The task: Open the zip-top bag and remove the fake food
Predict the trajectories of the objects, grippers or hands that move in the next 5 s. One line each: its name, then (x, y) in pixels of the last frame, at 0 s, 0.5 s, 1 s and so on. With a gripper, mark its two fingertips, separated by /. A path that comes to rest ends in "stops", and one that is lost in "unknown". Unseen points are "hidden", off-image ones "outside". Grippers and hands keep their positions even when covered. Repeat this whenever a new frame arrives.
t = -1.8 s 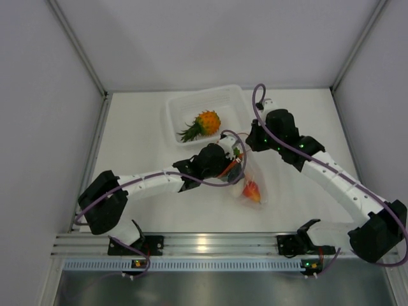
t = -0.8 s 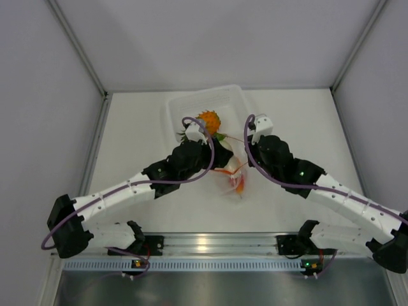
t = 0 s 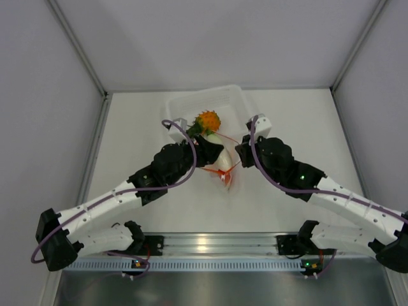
clear zip-top bag with orange zipper: (221, 161) (221, 161) (223, 153) (255, 154) (252, 159) (257, 163) (255, 163) (252, 162) (252, 161) (256, 161) (261, 166)
white toy radish with green leaves: (219, 151) (220, 151) (221, 152) (198, 125) (195, 113) (186, 117) hidden hidden (185, 118) stops
red and yellow toy pear: (226, 178) (223, 174) (224, 175) (275, 165) (260, 177) (271, 178) (269, 178) (265, 178) (264, 177) (264, 175) (268, 174)
toy peach: hidden (218, 164) hidden (269, 146) (255, 160) (262, 162) (259, 162) (255, 162) (254, 162) (254, 161) hidden
robot's left gripper: (210, 147)/(222, 145) (213, 148)/(223, 144) (214, 148)/(223, 146) (187, 122)/(200, 117) (183, 107)/(195, 101) (177, 111)/(195, 102) (192, 97)/(212, 90) (239, 120)/(243, 121) (255, 144)/(255, 144) (267, 167)/(267, 167) (266, 179)/(266, 179)
robot's right gripper: (236, 147)/(236, 147) (235, 154)/(235, 154) (244, 139)/(244, 139) (271, 136)/(271, 136) (273, 143)/(273, 143) (272, 145)/(272, 145) (267, 147)/(267, 147) (261, 146)/(261, 146) (263, 141)/(263, 141) (267, 139)/(267, 139) (272, 143)/(272, 143)

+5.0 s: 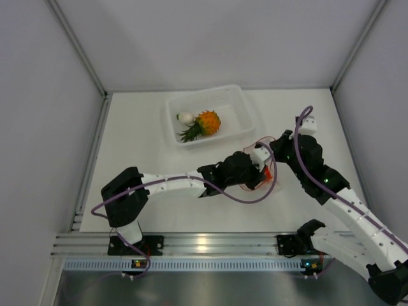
clear zip-top bag with orange zipper: (261, 166) (259, 168) (253, 166) (240, 160) (234, 157) (236, 161) (238, 164) (239, 166) (241, 168) (239, 172) (236, 173)
red and yellow toy pear: (268, 175) (269, 171) (261, 167) (239, 170) (227, 177) (229, 180) (231, 184) (234, 185) (238, 181) (239, 174) (235, 165)
toy peach: hidden hidden hidden (231, 156) (231, 156) hidden hidden hidden hidden (226, 179) (225, 178)
robot's left gripper: (266, 178)/(266, 178) (259, 186)/(259, 186) (247, 179)/(247, 179) (230, 167)/(230, 167) (229, 168)/(229, 169) (227, 170)/(239, 174) (229, 179)/(242, 184) (231, 177)/(244, 182) (238, 175)/(250, 182) (236, 172)/(248, 181) (231, 161)/(244, 167)
robot's right gripper: (271, 142)/(271, 142) (270, 142)/(270, 142) (262, 144)/(262, 144) (250, 150)/(250, 150) (250, 152)/(250, 152) (253, 154)/(253, 154) (254, 157)/(254, 157) (256, 153)/(256, 153) (258, 142)/(258, 142) (254, 142)/(254, 142) (248, 150)/(248, 150)

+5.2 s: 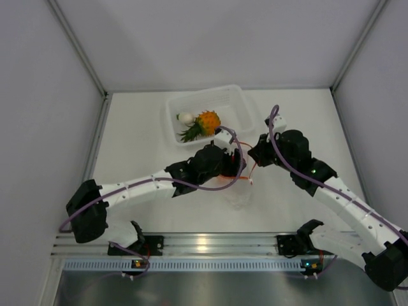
clear zip-top bag with orange zipper: (236, 173) (237, 171) (244, 168) (254, 170) (256, 171) (255, 169) (252, 166) (250, 164) (253, 163) (258, 166) (259, 174)
red and yellow toy pear: (233, 163) (231, 145) (207, 115) (209, 102) (221, 104) hidden hidden hidden (233, 117) stops
toy peach: (225, 177) (223, 175) (232, 171) (251, 171) (254, 173) (253, 170) (252, 165) (251, 161) (254, 161) (259, 161) (259, 172)
robot's left gripper: (231, 159)/(245, 164) (225, 142)/(240, 147) (203, 114)/(218, 111) (199, 97)/(212, 91) (212, 96)/(224, 90) (215, 95)/(231, 88) (217, 77)/(238, 77) (256, 126)/(257, 126) (254, 160)/(254, 160) (259, 175)/(259, 175) (257, 186)/(257, 186)
robot's right gripper: (248, 152)/(248, 152) (251, 150)/(251, 150) (261, 152)/(261, 152) (269, 154)/(269, 154) (272, 157)/(272, 157) (270, 157)/(270, 157) (266, 150)/(266, 150) (263, 145)/(263, 145) (264, 145)/(264, 145) (267, 144)/(267, 144) (270, 143)/(270, 143)

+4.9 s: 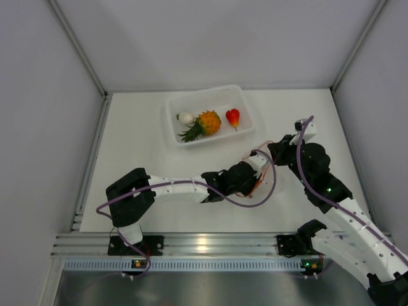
clear zip-top bag with orange zipper: (259, 174) (257, 173) (251, 172) (246, 171) (252, 172) (254, 169) (253, 168) (251, 167) (247, 166) stops
toy peach: (259, 173) (257, 170) (251, 169) (241, 169) (244, 170) hidden hidden hidden hidden hidden (242, 166)
robot's left gripper: (257, 186)/(257, 186) (252, 186)/(252, 186) (232, 172)/(232, 172) (242, 157)/(244, 158) (248, 169)/(251, 170) (243, 163)/(253, 167) (241, 159)/(253, 162) (238, 154)/(254, 158) (232, 152)/(249, 157) (233, 153)/(250, 157) (234, 162)/(252, 167)
robot's right gripper: (270, 143)/(270, 143) (265, 146)/(265, 146) (258, 150)/(258, 150) (258, 160)/(258, 160) (271, 159)/(271, 159) (271, 159)/(271, 159) (270, 159)/(270, 159) (270, 160)/(270, 160) (268, 159)/(268, 159) (267, 159)/(267, 159) (266, 150)/(266, 150)

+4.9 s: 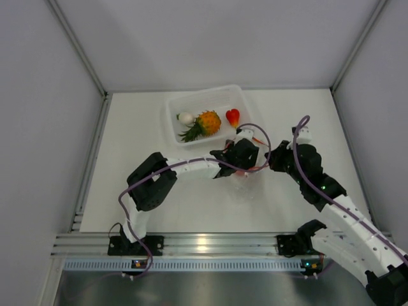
clear zip-top bag with orange zipper: (246, 167) (243, 170) (240, 172) (235, 171) (230, 169) (225, 168) (221, 166) (219, 166) (218, 168) (218, 172) (222, 172)
toy peach: (242, 166) (242, 166) (242, 166) (241, 163) (239, 160) (237, 157) (239, 156) (239, 154) (238, 150) (240, 142) (246, 134)
robot's left gripper: (234, 160)/(251, 164) (236, 168)/(252, 175) (235, 160)/(252, 167) (234, 151)/(252, 156) (235, 145)/(253, 149) (230, 151)/(247, 153) (231, 150)/(247, 152) (230, 149)/(244, 147) (230, 147)/(243, 143) (232, 136)/(243, 132) (239, 130)/(248, 124)
robot's right gripper: (267, 153)/(267, 153) (263, 145)/(263, 145) (258, 152)/(258, 152) (259, 155)/(259, 155) (259, 146)/(259, 146) (250, 151)/(250, 151) (245, 155)/(245, 155) (245, 150)/(245, 150) (244, 149)/(244, 149) (243, 155)/(243, 155) (242, 159)/(242, 159)

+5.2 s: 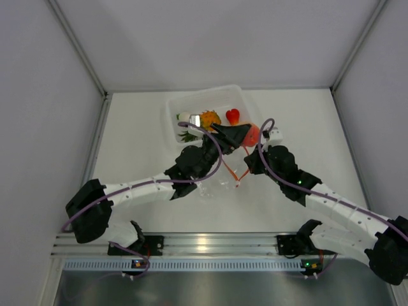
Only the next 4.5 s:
clear zip-top bag with orange zipper: (223, 171) (243, 157) (269, 154) (281, 155) (285, 152) (295, 139) (301, 133) (295, 146) stops
toy peach: (247, 134) (232, 109) (221, 89) (221, 100) (220, 109) stops
robot's left gripper: (241, 130)/(249, 124) (221, 102)/(233, 95) (212, 88)/(230, 81) (209, 95)/(226, 91) (208, 94)/(227, 90) (185, 93)/(208, 89) (140, 138)/(165, 134) (119, 152)/(144, 145) (108, 154)/(132, 144) (104, 164)/(129, 154)
robot's right gripper: (245, 158)/(245, 158) (271, 152)/(271, 152) (295, 153)/(295, 153) (306, 152)/(306, 152) (301, 145)/(301, 145) (317, 125)/(317, 125) (313, 120)/(317, 120) (281, 123)/(306, 123) (295, 126)/(325, 129) (305, 144)/(335, 147)

